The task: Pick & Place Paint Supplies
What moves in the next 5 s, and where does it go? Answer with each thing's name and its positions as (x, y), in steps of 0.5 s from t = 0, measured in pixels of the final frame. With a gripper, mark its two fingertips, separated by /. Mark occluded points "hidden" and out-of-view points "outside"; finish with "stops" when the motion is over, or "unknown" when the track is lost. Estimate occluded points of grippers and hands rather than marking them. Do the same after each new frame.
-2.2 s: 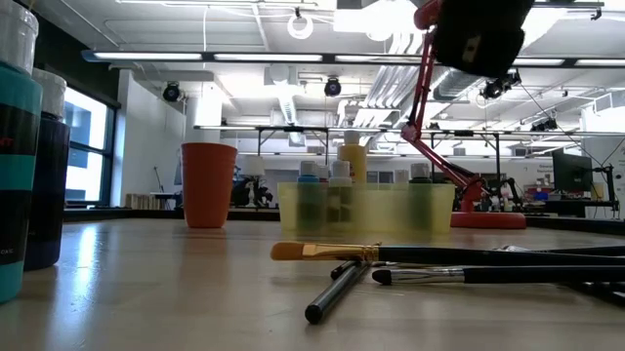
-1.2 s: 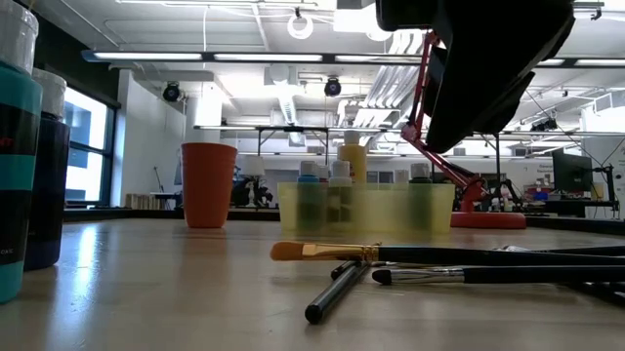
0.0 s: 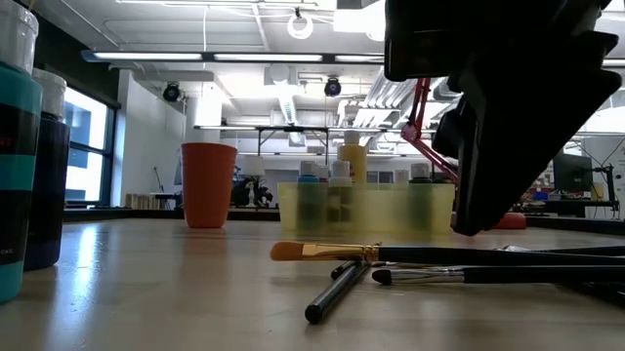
robot's right gripper: (472, 224)/(465, 230) (503, 270)/(491, 271) (506, 293)/(498, 292) (502, 261)/(501, 261) (415, 55)/(415, 57) outside outside outside outside outside outside

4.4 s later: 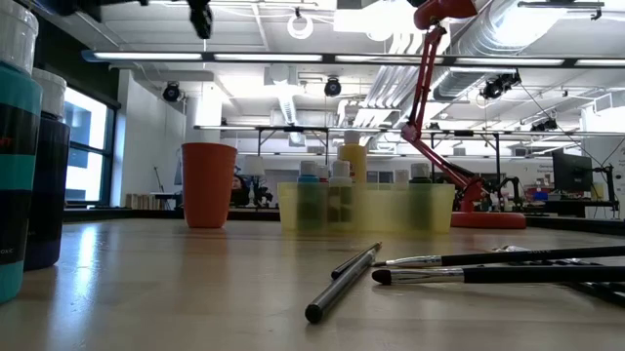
flat paintbrush with gold ferrule: hidden hidden (367, 6) (367, 6) (367, 6) (367, 7) (366, 7) (364, 9) (285, 24) (202, 49) (197, 96)
robot's left gripper: outside outside outside outside outside outside outside outside outside (203, 18)/(203, 17) (204, 75)/(204, 75)

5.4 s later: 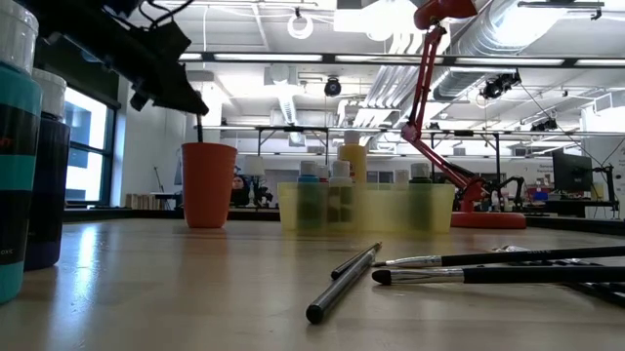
flat paintbrush with gold ferrule: (200, 139) (210, 161) (210, 168) (208, 174) stops
robot's left gripper: (208, 112)/(208, 112) (220, 129)/(221, 128) (218, 126)/(226, 122) (221, 67)/(234, 60) outside outside outside outside outside outside outside

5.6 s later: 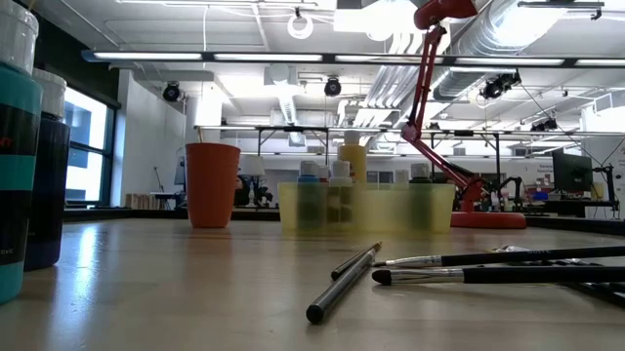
robot's right gripper: outside outside outside outside outside/(528, 9) (483, 29)/(483, 36) (490, 145)/(488, 149) (497, 197)/(485, 204) (492, 232)/(482, 233) (506, 269)/(494, 266) (506, 277)/(493, 272)

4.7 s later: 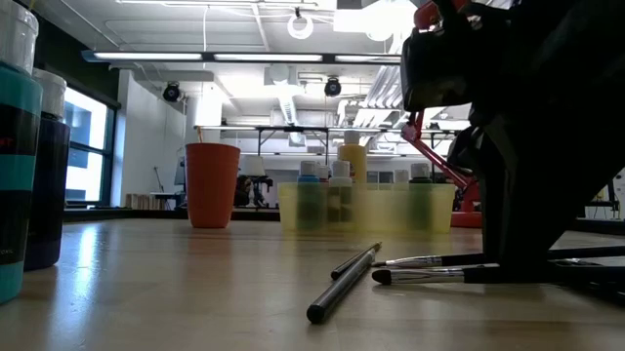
fine black paintbrush with silver ferrule: (502, 257) (502, 257) (502, 258) (497, 217) (484, 115) hidden hidden hidden hidden hidden hidden
robot's right gripper: (507, 275)/(494, 270) (506, 278)/(494, 273) (500, 276)/(499, 276) (508, 273)/(507, 273) (507, 161)/(507, 161) outside outside stops

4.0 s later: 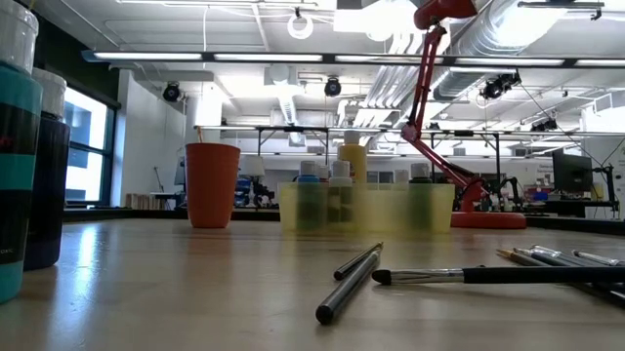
fine black paintbrush with silver ferrule: hidden hidden hidden hidden hidden hidden hidden hidden (273, 16) (214, 60) (188, 104)
robot's left gripper: outside outside outside outside outside outside outside outside outside (197, 36)/(198, 35) (191, 84)/(191, 84)

